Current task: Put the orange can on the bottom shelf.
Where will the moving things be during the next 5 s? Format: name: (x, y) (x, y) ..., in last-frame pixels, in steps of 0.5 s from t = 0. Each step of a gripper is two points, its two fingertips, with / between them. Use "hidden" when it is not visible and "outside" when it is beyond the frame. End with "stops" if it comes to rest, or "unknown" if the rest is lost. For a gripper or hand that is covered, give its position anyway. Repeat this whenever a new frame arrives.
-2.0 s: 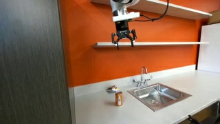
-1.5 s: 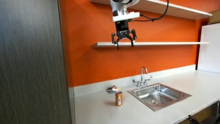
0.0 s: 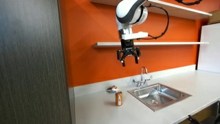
gripper: (136, 63)/(125, 66) (137, 70)/(126, 73) (136, 78)/(124, 81) (135, 83)/(124, 86) (134, 89)/(124, 92) (131, 93)/(121, 97) (128, 97)/(118, 101) (127, 99)/(117, 103) (126, 98)/(115, 101) (126, 97)/(115, 99) (125, 96)/(115, 99)

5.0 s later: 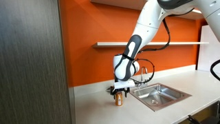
orange can: (119, 99) (119, 99) (119, 99) (119, 99) (119, 99) (119, 98) (119, 97) (119, 94) (120, 88) (122, 79) (128, 69)
gripper: (125, 96)/(115, 99) (125, 96)/(115, 98) (125, 95)/(115, 97) (124, 95)/(114, 97) (123, 96)/(115, 97) (122, 96)/(115, 97) (124, 95)/(117, 97) (122, 91)/(115, 93) (123, 85)/(116, 86) (126, 77)/(118, 78) (131, 66)/(124, 68)

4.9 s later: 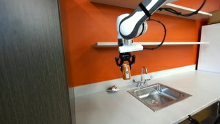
orange can: (126, 72) (132, 62) (133, 51) (129, 40) (125, 33) (121, 31) (119, 31) (117, 31) (115, 33) (114, 34) (114, 35)
gripper: (129, 69)/(122, 71) (136, 59)/(128, 60) (136, 48)/(128, 50) (133, 37)/(125, 37) (129, 30)/(121, 30) (125, 28)/(117, 28) (122, 28)/(115, 29) (121, 29)/(114, 30) (119, 31)/(112, 31) (118, 32)/(112, 32) (117, 34)/(111, 34)

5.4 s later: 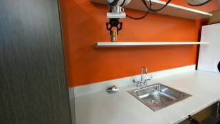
gripper: (117, 34)/(111, 35) (117, 35)/(111, 35) (117, 35)/(111, 35) (118, 35)/(112, 35) (119, 35)/(111, 36) (120, 37)/(111, 38) (120, 36)/(111, 37) (119, 34)/(110, 35) (120, 32)/(111, 33) (123, 31)/(113, 32) (129, 31)/(117, 33)

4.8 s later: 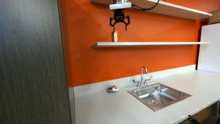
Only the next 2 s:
gripper: (126, 31)/(115, 32) (134, 33)/(122, 35) (141, 38)/(129, 41) (148, 47)/(135, 50) (152, 50)/(138, 54)

